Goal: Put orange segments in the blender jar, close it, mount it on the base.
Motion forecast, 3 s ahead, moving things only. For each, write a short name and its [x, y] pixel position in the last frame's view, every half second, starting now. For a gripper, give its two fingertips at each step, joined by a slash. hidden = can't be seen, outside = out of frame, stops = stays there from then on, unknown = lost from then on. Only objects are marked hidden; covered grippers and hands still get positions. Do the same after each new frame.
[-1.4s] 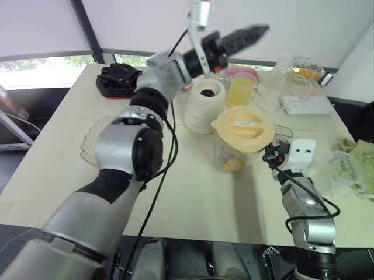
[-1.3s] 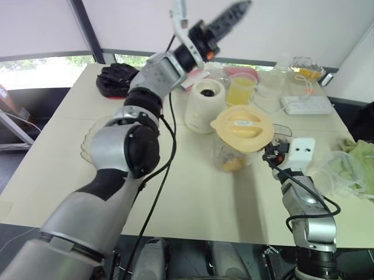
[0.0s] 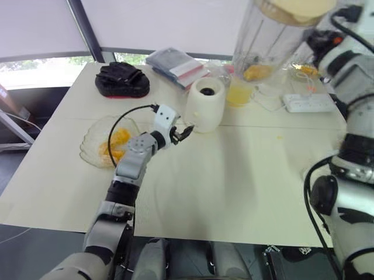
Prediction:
clear blender jar with yellow lid: [278, 36] [249, 41] [228, 45] [220, 48] [220, 52] stops
left gripper: [194, 125]/[192, 125] [188, 131]/[186, 131] [182, 135]/[180, 136] [180, 136]/[174, 134] [180, 125]/[165, 120] stops
right gripper: [302, 42]/[310, 38] [271, 47]/[280, 43] [249, 50]/[258, 46] [240, 53]/[249, 49] [240, 58]/[249, 54] [238, 71]/[252, 65] [236, 90]/[256, 83]

